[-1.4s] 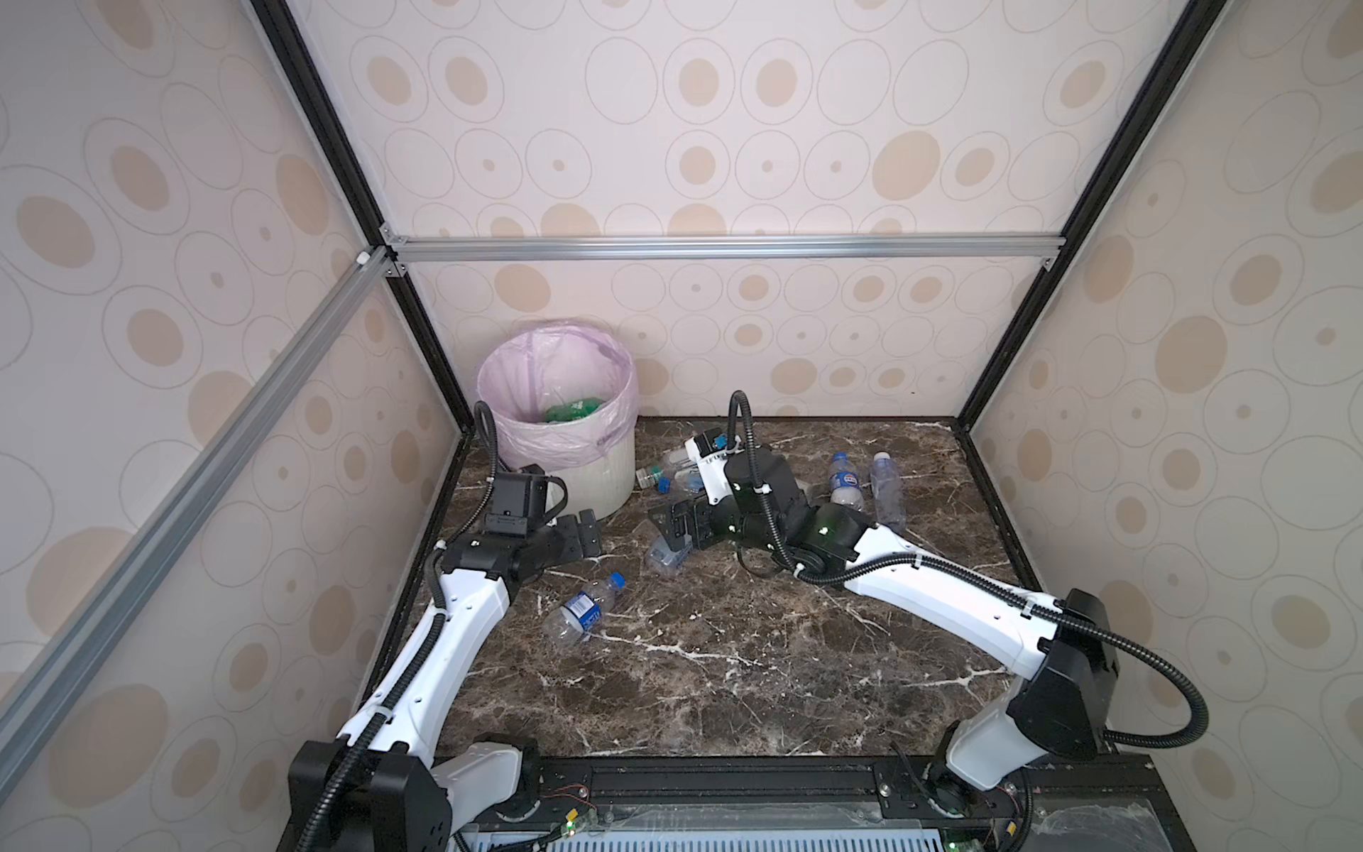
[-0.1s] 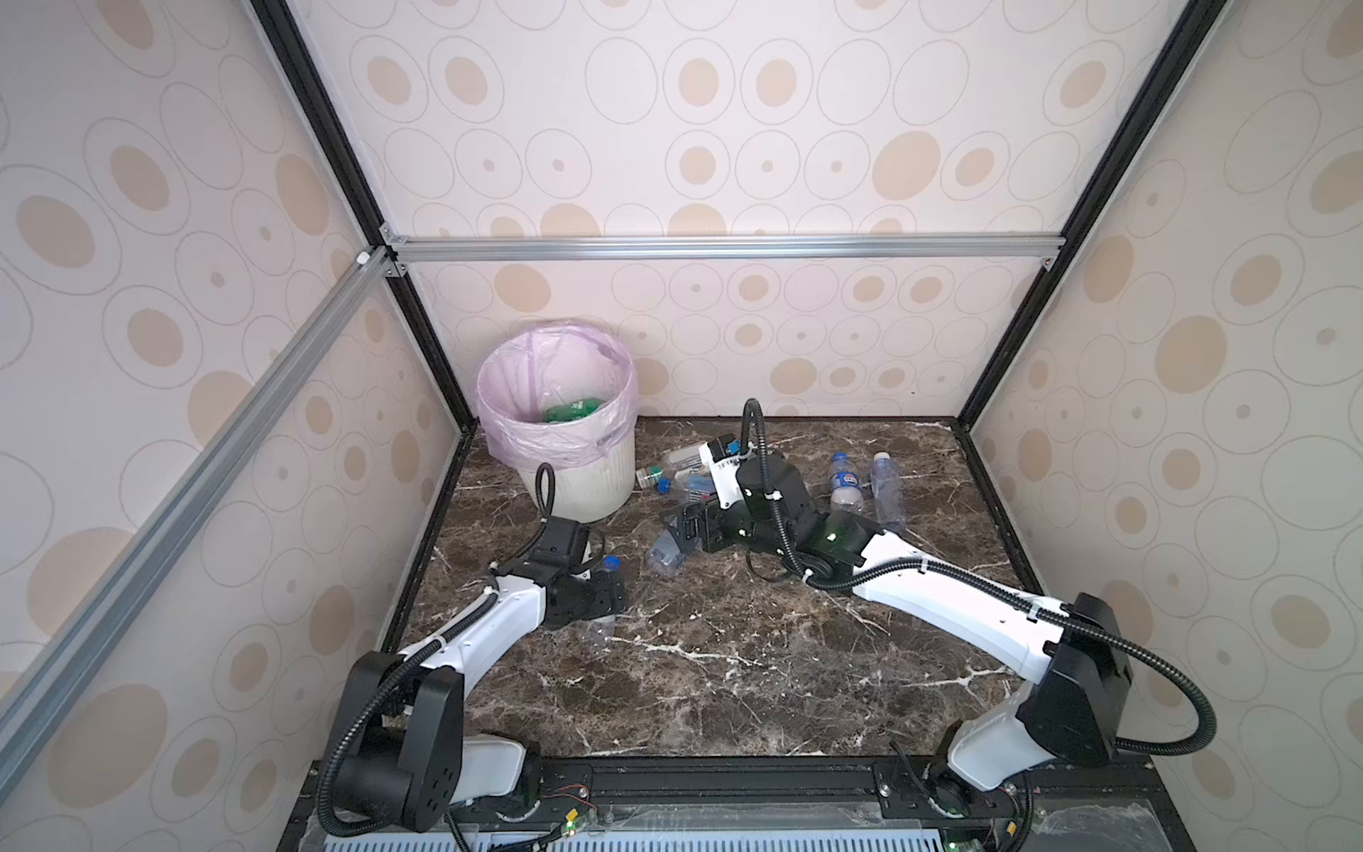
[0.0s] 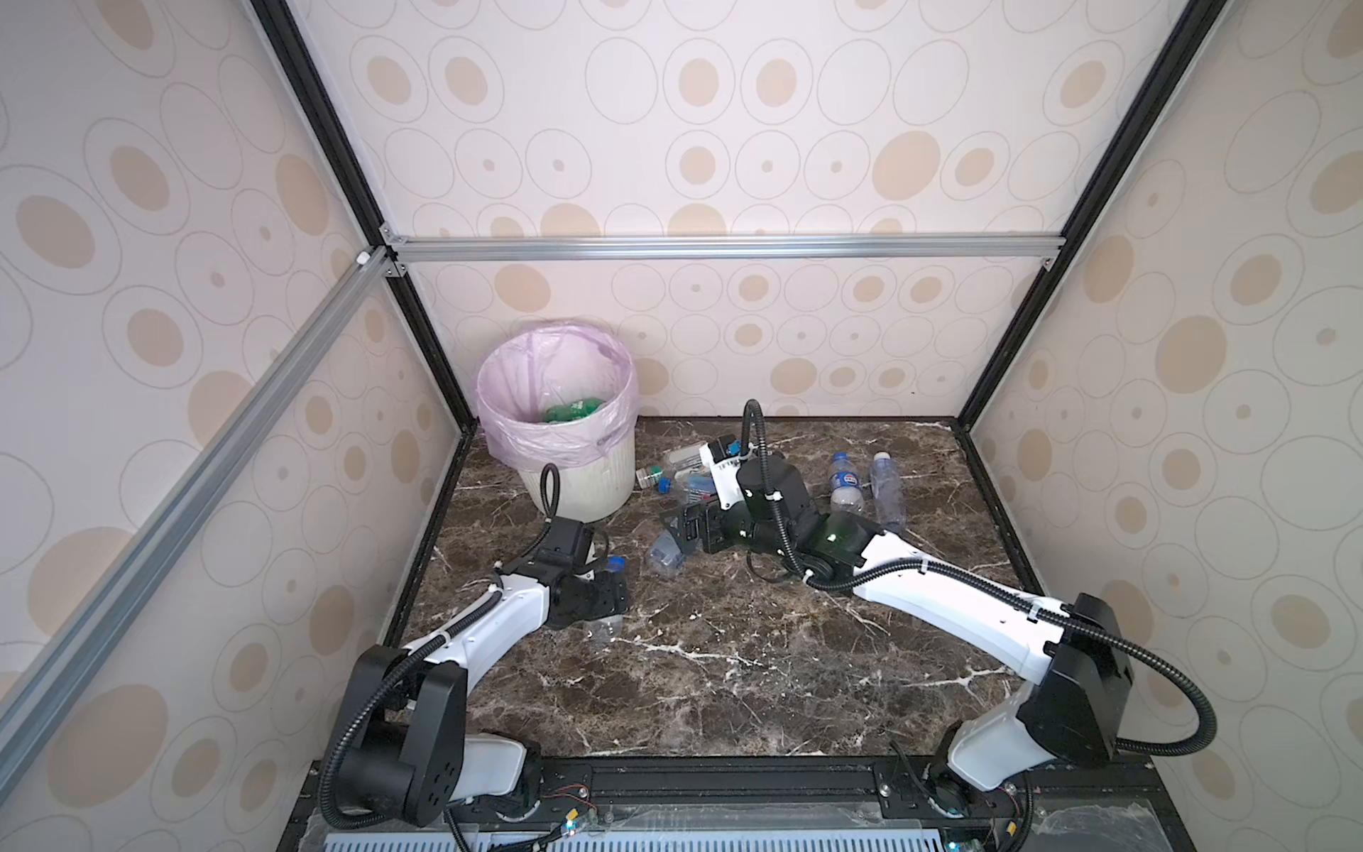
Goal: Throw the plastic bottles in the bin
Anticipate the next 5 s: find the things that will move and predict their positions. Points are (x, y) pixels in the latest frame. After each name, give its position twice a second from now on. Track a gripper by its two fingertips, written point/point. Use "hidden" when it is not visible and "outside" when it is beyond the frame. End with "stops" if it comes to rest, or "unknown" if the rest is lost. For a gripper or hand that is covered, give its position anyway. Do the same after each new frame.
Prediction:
blue-capped bottle with blue label: (603, 596) (626, 591) (650, 586) (669, 581) (668, 581) (662, 558) (641, 464) (620, 369) (603, 294) hidden hidden
clear bottle with blue cap: (675, 539) (686, 538) (696, 537) stops
left gripper: (628, 609)/(622, 577) (651, 608)/(645, 575) (674, 606)/(667, 573) (692, 605)/(686, 571) (687, 604)/(683, 571) (678, 583)/(676, 548) (662, 508)/(658, 465) (646, 433)/(640, 382) (629, 374)/(623, 318) (613, 381)/(605, 334) (607, 383)/(596, 339)
right gripper: (681, 552)/(671, 515) (696, 552)/(686, 515) (710, 552)/(701, 515) (726, 554)/(718, 518) (734, 556)/(728, 518) (732, 553)/(725, 514) (727, 525)/(716, 484) (722, 497)/(708, 454) (717, 477)/(700, 432) (715, 486)/(696, 443) (711, 499)/(695, 459)

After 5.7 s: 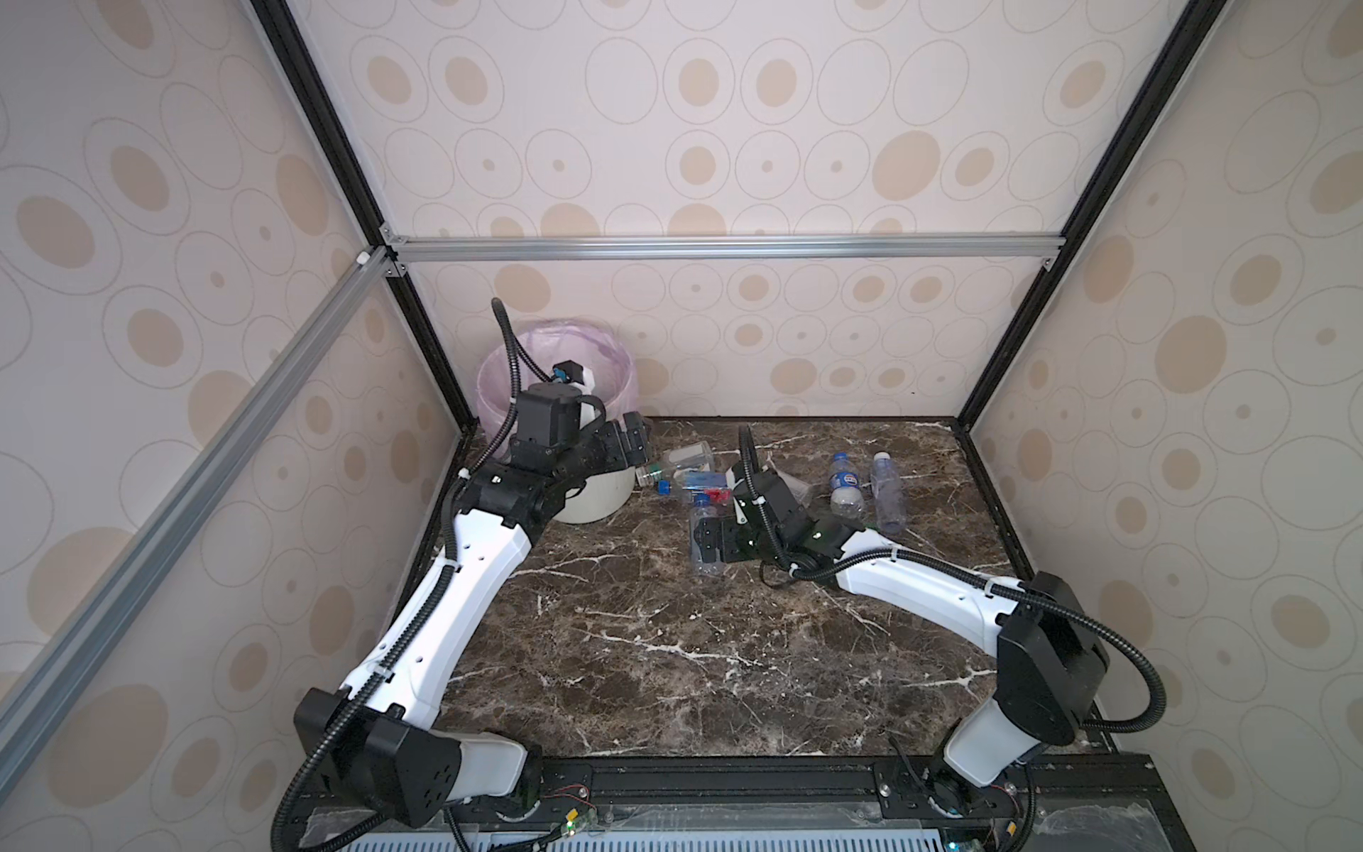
clear bottle with blue cap: (705, 537) (705, 537) (705, 537) (705, 537) (709, 535) (701, 522) (691, 527) (683, 533) (680, 535) (669, 532) (651, 511)
left gripper: (647, 458)/(639, 417) (656, 524)/(645, 488) (654, 543)/(641, 509) (654, 546)/(641, 511) (652, 547)/(639, 513) (662, 535)/(650, 505) (660, 527)/(648, 497) (660, 524)/(647, 495) (662, 522)/(650, 498) (658, 523)/(647, 502) (647, 510)/(636, 483)
right gripper: (701, 560)/(696, 524) (694, 581)/(690, 545) (690, 577)/(688, 543) (698, 580)/(693, 546) (707, 584)/(701, 552) (703, 575)/(694, 543) (699, 586)/(687, 556) (695, 591)/(679, 562) (694, 593)/(676, 562) (693, 594)/(673, 561) (694, 587)/(673, 550)

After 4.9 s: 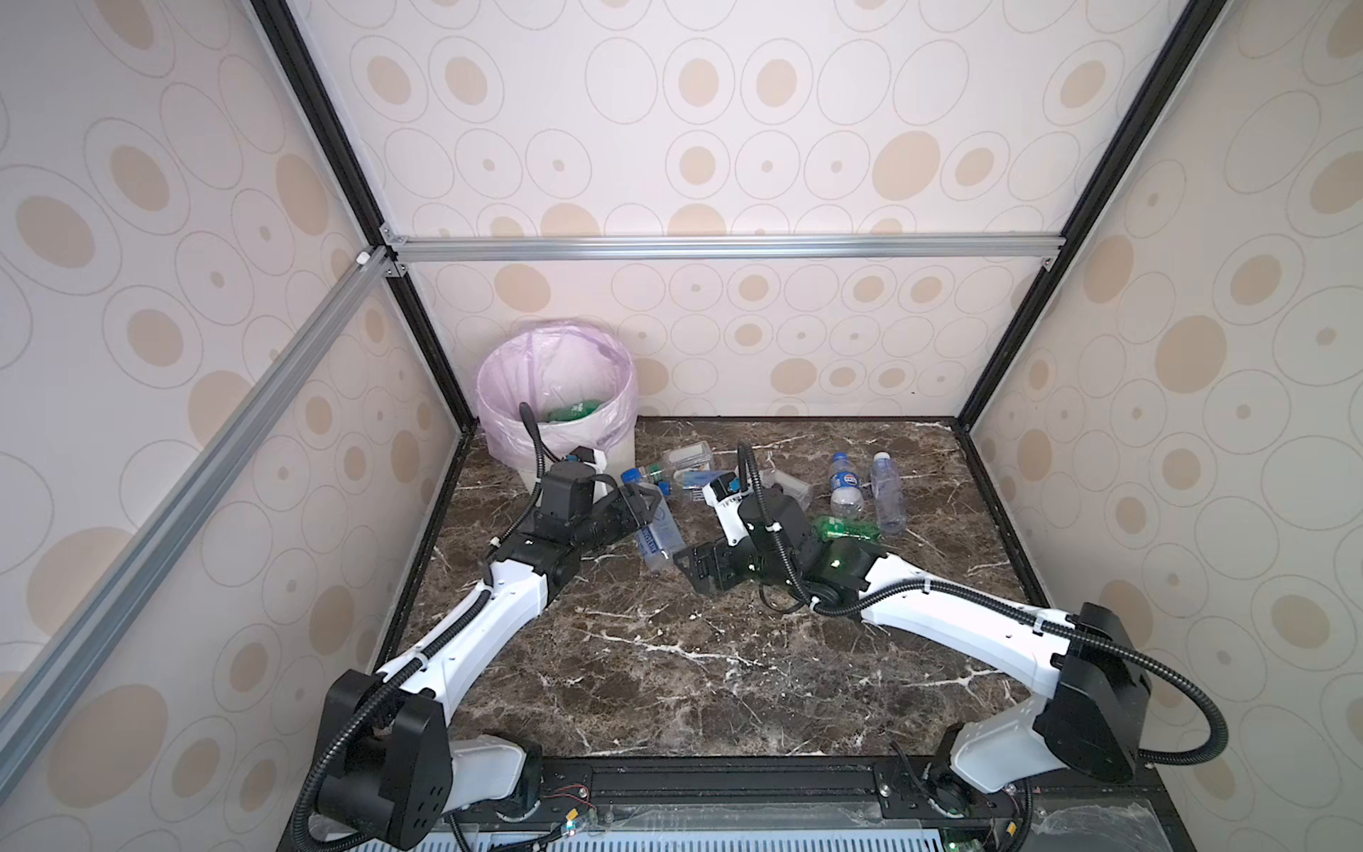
clear bottle with blue cap: (654, 520) (638, 474) (614, 393) (558, 309) (526, 273) (569, 392) hidden hidden hidden hidden hidden
left gripper: (647, 518)/(637, 492) (642, 477)/(634, 447) (626, 414)/(623, 371) (588, 354)/(575, 288) (573, 317)/(554, 247) (609, 354)/(598, 309) (603, 341)/(588, 294) (673, 386)/(671, 339) (726, 458)/(726, 417) (718, 526)/(720, 488) (712, 532)/(714, 495)
right gripper: (694, 592)/(673, 556) (690, 563)/(672, 524) (665, 506)/(650, 463) (643, 464)/(630, 415) (641, 479)/(626, 430) (641, 492)/(626, 452) (658, 505)/(643, 462) (733, 513)/(720, 473) (779, 535)/(773, 496) (765, 554)/(760, 515) (754, 548)/(750, 512)

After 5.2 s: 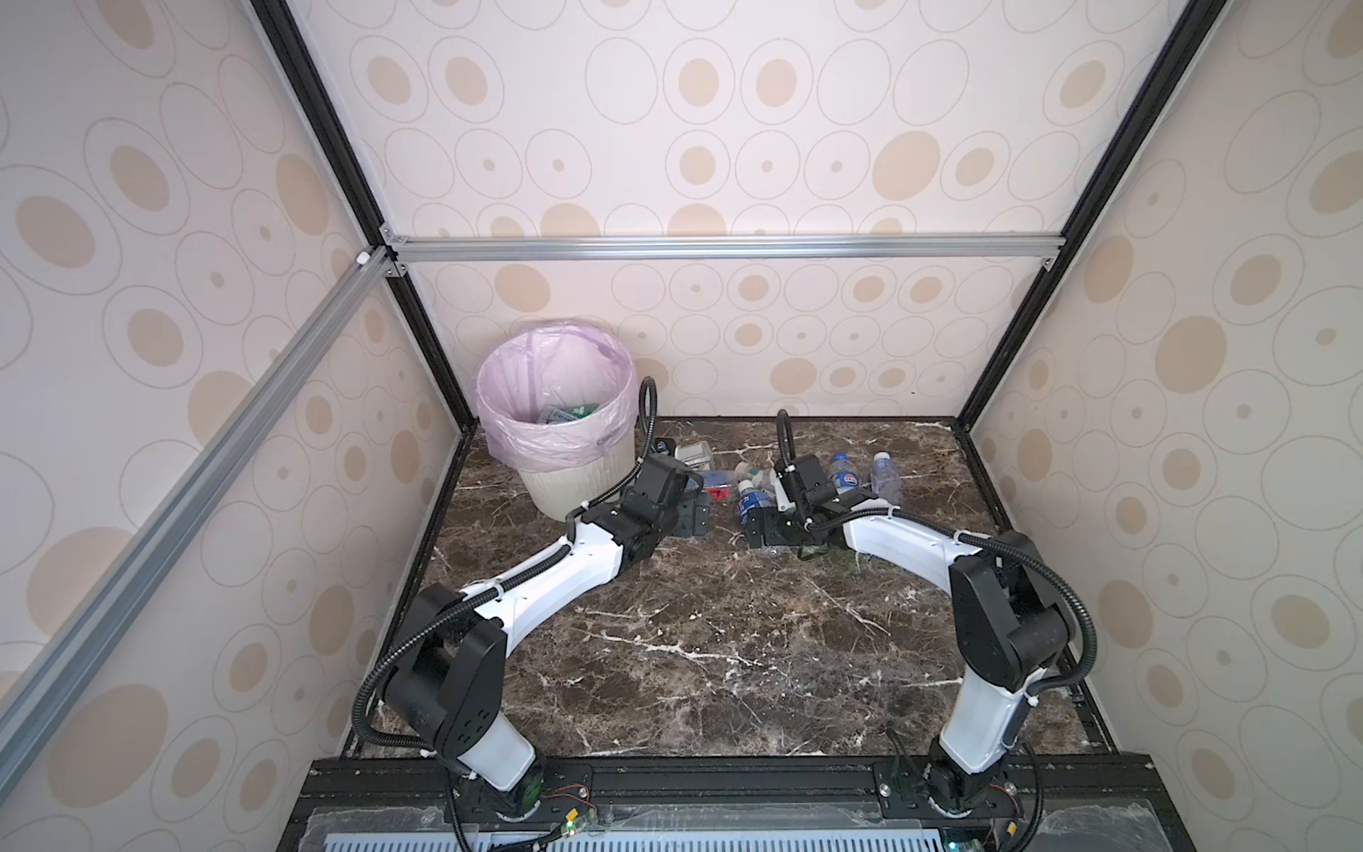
white-capped bottle with blue label: (758, 518) (758, 518) (758, 518) (758, 518) (756, 515) (760, 513) (749, 510) (739, 515) (732, 515) (725, 515) (704, 488)
left gripper: (709, 535)/(711, 498) (709, 539)/(713, 502) (720, 545)/(722, 507) (724, 547)/(726, 509) (724, 547)/(726, 509) (724, 543)/(720, 507) (715, 529)/(708, 497) (720, 518)/(709, 488) (720, 515)/(709, 489) (719, 511)/(709, 490) (703, 491)/(695, 464)
right gripper: (750, 545)/(745, 511) (749, 545)/(747, 511) (752, 547)/(750, 513) (750, 547)/(750, 515) (752, 554)/(752, 524) (758, 560)/(754, 528) (750, 566)/(739, 537) (746, 576)/(729, 547) (744, 578)/(724, 547) (741, 579)/(720, 547) (739, 561)/(717, 525)

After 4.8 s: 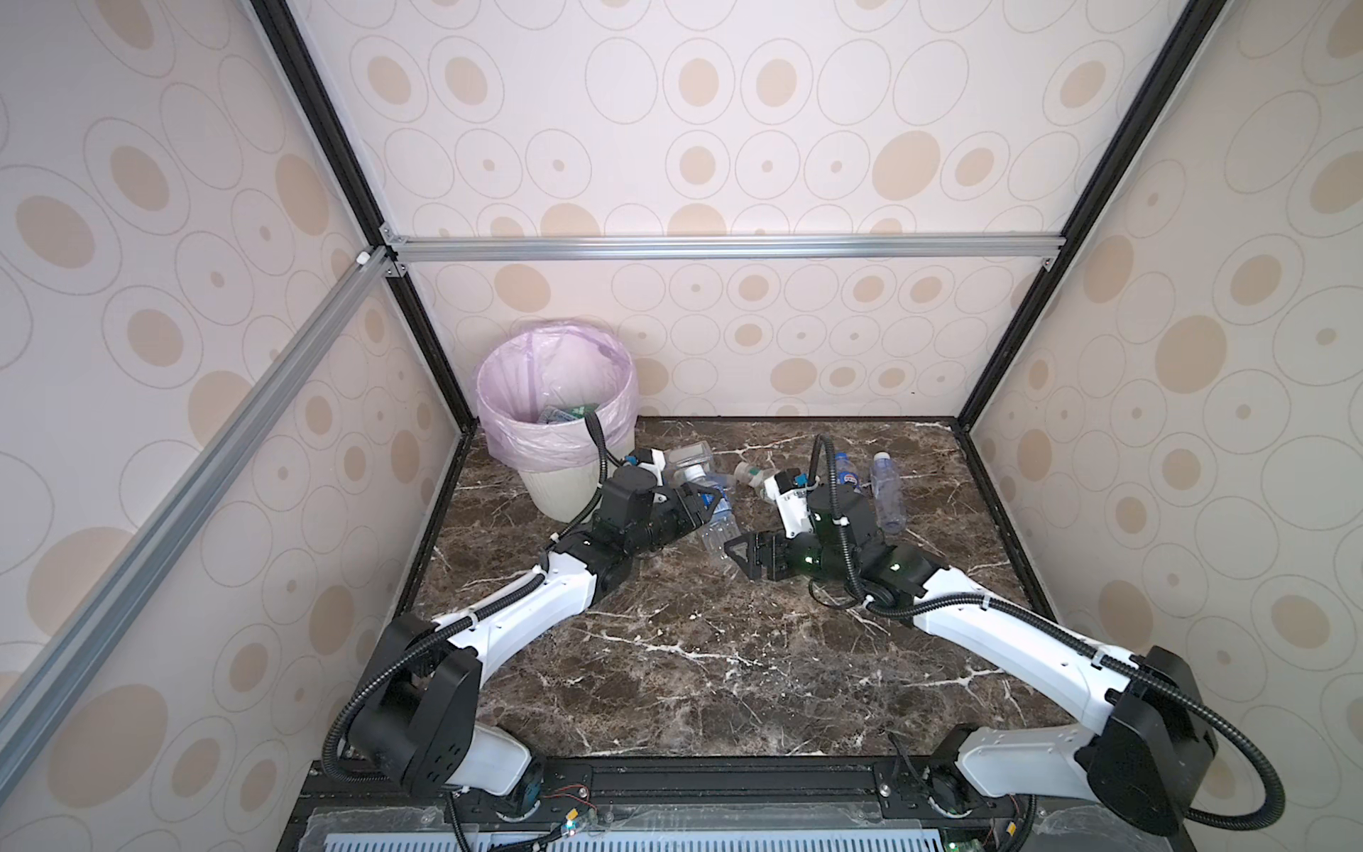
white-capped bottle with blue label: (716, 515) (688, 448) (644, 374) (586, 310) hidden hidden hidden (528, 403) stops
left gripper: (711, 513)/(703, 490) (691, 457)/(684, 425) (660, 401)/(653, 356) (617, 359)/(604, 300) (604, 374)/(596, 325) (626, 396)/(622, 352) (656, 417)/(654, 374) (686, 439)/(686, 396) (712, 485)/(711, 445) (739, 531)/(737, 494) (750, 552)/(748, 517)
right gripper: (745, 577)/(724, 543) (728, 536)/(707, 498) (698, 491)/(677, 451) (661, 458)/(639, 412) (649, 458)/(629, 413) (672, 472)/(654, 427) (704, 486)/(687, 441) (735, 501)/(720, 456) (777, 513)/(769, 472) (820, 525)/(819, 488) (836, 530)/(839, 494)

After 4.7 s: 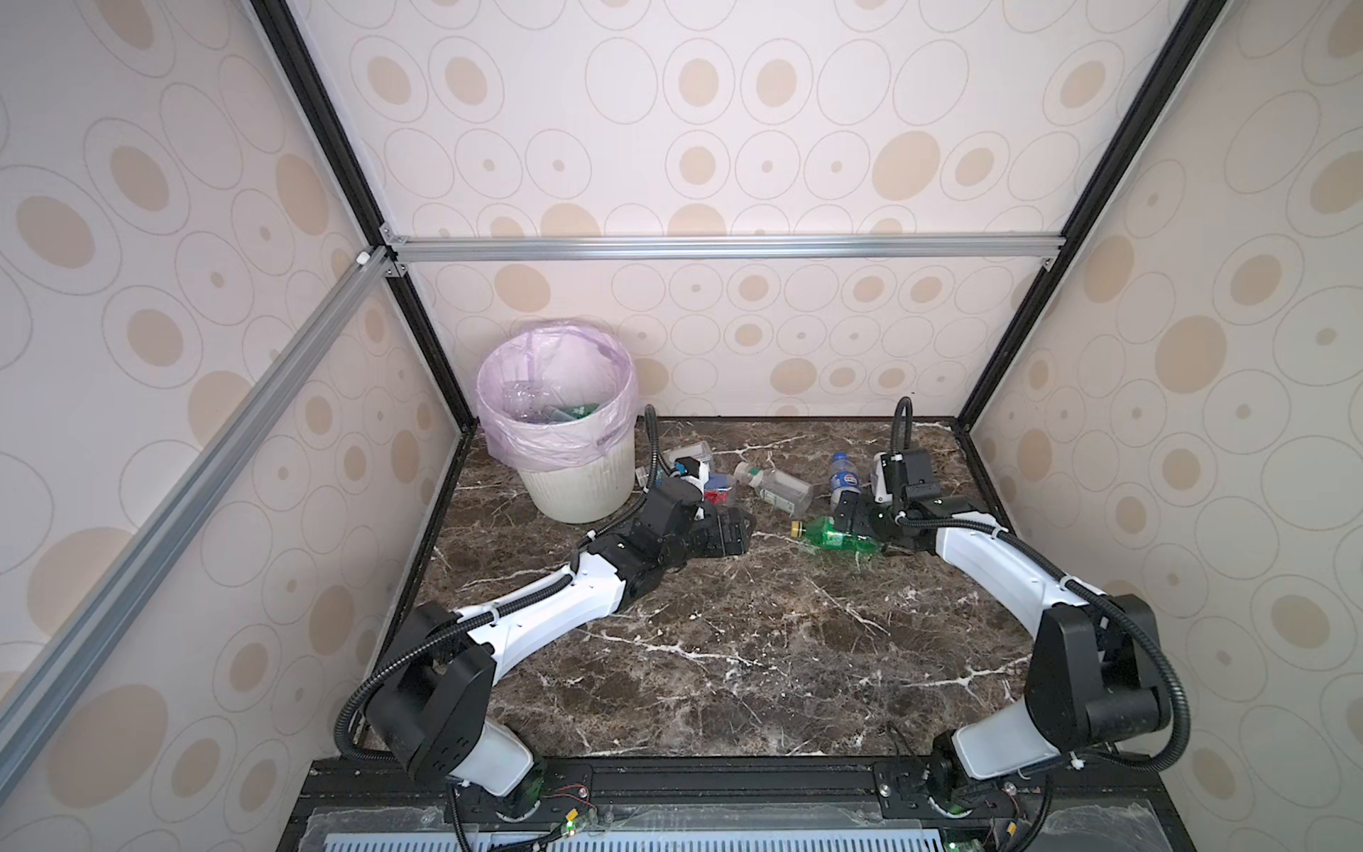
right gripper: (837, 530)/(839, 494) (836, 529)/(839, 494) (835, 529)/(839, 494) (831, 526)/(835, 493) (824, 532)/(828, 499) (818, 550)/(822, 516) (810, 563)/(812, 530) (810, 570)/(812, 536) stops

